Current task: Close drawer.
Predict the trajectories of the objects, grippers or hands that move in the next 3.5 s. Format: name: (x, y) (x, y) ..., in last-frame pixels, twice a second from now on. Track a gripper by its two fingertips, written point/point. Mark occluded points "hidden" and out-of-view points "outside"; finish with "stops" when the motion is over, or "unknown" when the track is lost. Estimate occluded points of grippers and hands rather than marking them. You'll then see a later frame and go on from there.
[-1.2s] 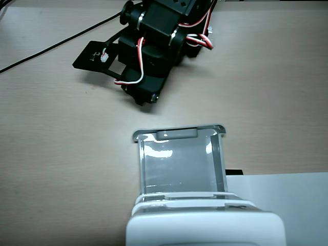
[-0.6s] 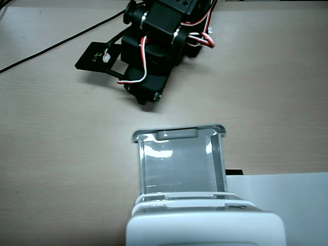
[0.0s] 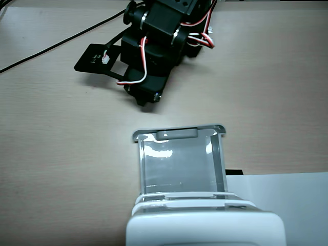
gray translucent drawer: (181, 165) (181, 165) (181, 165) (181, 165) (183, 182) (186, 209) (188, 226) (188, 226)
gripper: (143, 105)/(143, 105) (143, 105)/(143, 105) (145, 113)/(145, 113) (167, 122)/(167, 122) (178, 139)/(178, 139) (172, 192)/(172, 192) (171, 162)/(171, 162) (152, 140)/(152, 140)

